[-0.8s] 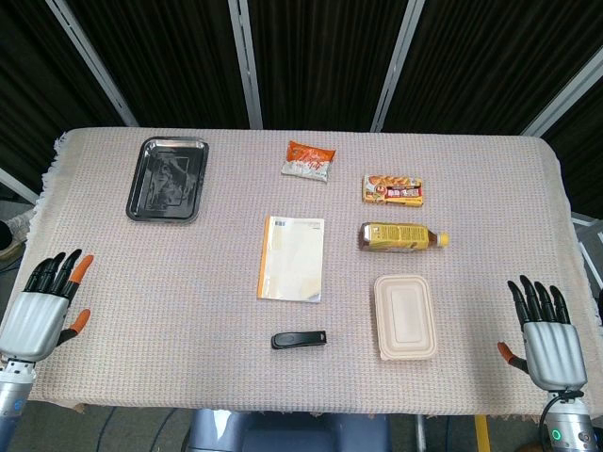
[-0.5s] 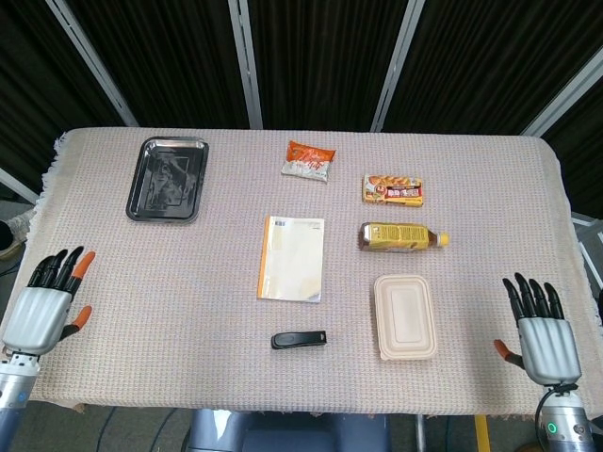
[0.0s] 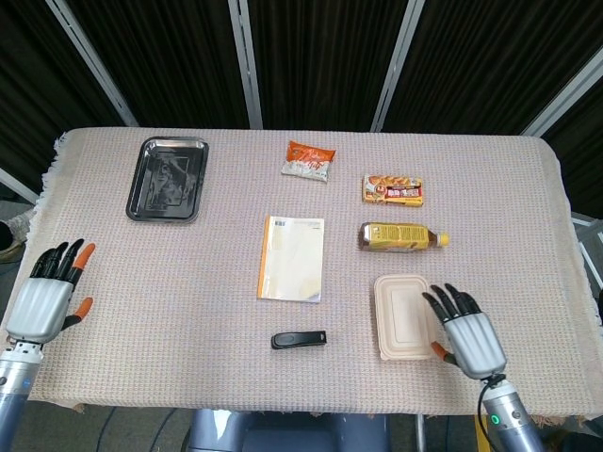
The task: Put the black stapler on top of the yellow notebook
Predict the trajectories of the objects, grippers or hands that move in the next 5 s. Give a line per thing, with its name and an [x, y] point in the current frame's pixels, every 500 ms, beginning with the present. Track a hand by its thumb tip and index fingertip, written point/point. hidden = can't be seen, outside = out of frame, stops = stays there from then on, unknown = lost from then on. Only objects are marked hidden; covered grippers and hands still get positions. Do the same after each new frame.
black stapler: [299, 339] [299, 339] [299, 339] [299, 339] [299, 339] [299, 340] [299, 340] [298, 336] [286, 317] [273, 296] [272, 272]
left robot hand: [90, 299]/[93, 245] [78, 298]/[77, 242] [78, 297]/[77, 241] [78, 296]/[77, 241] [77, 295]/[77, 240] [77, 295]/[77, 240] [78, 294]/[79, 239] [77, 294]/[78, 239] [81, 294]/[82, 240] stops
right robot hand: [433, 344]/[424, 294] [374, 362]/[356, 314] [341, 366]/[319, 322] [312, 369]/[288, 329] [306, 362]/[284, 327] [302, 355]/[286, 331] [301, 348]/[289, 330] [298, 344]/[288, 326] [286, 326]/[275, 307] [271, 303]/[260, 284] [270, 279]/[261, 259]

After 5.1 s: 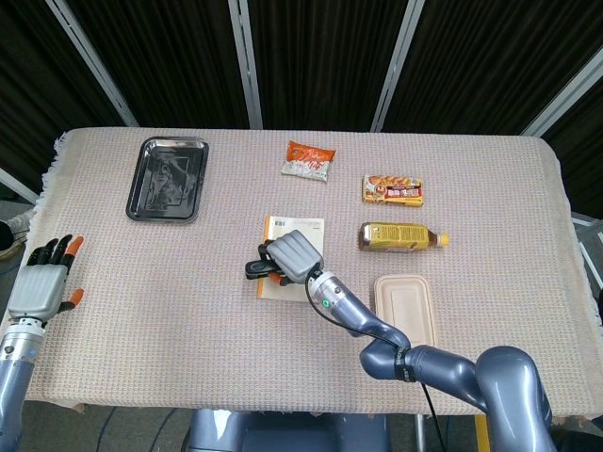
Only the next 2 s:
black stapler: [272, 267] [284, 262] [288, 266] stops
right robot hand: [269, 274]/[261, 254] [281, 268]/[273, 249] [286, 272]/[280, 253] [287, 272]/[269, 242] [292, 277]/[267, 239]

